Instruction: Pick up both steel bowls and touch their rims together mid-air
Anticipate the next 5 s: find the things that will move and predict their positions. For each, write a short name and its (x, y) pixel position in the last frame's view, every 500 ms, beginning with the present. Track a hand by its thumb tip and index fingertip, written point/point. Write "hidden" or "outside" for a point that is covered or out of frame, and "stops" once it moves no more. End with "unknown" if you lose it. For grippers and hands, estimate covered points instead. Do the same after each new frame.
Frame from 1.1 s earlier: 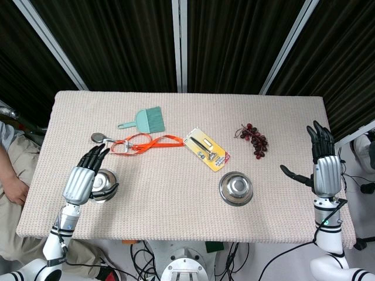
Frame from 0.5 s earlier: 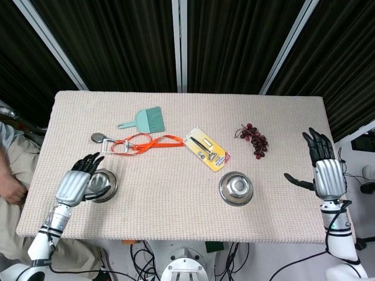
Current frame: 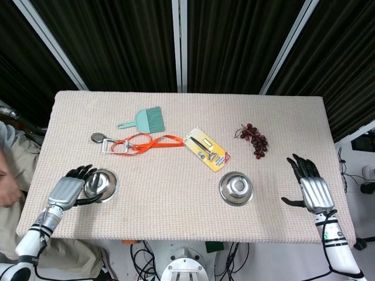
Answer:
steel bowl: (101, 185) (101, 185) (101, 185) (99, 184) (95, 174) (73, 159) (65, 158) (64, 157) (74, 147) (133, 142) (158, 132)
steel bowl: (236, 188) (236, 188) (236, 188) (236, 188) (236, 188) (234, 188) (233, 187) (232, 185) (239, 156) (205, 139) (182, 132)
left robot hand: (102, 194)/(97, 169) (100, 196)/(100, 169) (100, 198)/(107, 168) (98, 196)/(107, 170) (95, 188)/(95, 162) (80, 178)/(66, 148) (74, 177)/(58, 146) (73, 177)/(57, 146) (84, 167)/(71, 129) (135, 165)/(131, 122) (162, 155)/(159, 111)
right robot hand: (282, 198)/(287, 158) (271, 204)/(272, 165) (264, 202)/(263, 163) (262, 200)/(259, 162) (256, 200)/(251, 162) (244, 200)/(233, 166) (238, 199)/(227, 168) (236, 197)/(228, 169) (237, 174)/(242, 140) (206, 159)/(208, 121) (182, 152)/(183, 113)

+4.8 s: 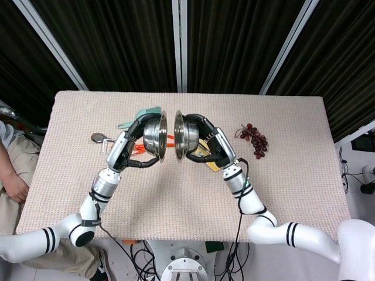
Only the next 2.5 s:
steel bowl: (156, 136) (161, 126) (160, 129) (144, 124) (102, 155) (111, 187)
steel bowl: (185, 136) (178, 126) (186, 125) (185, 127) (239, 148) (248, 185)
left robot hand: (158, 158)/(157, 116) (169, 150)/(161, 105) (167, 153)/(162, 108) (152, 148)/(145, 102) (107, 175)/(98, 139) (110, 204)/(110, 173)
right robot hand: (187, 155)/(187, 117) (175, 148)/(177, 107) (184, 145)/(185, 105) (182, 148)/(183, 108) (237, 167)/(244, 129) (247, 201)/(251, 168)

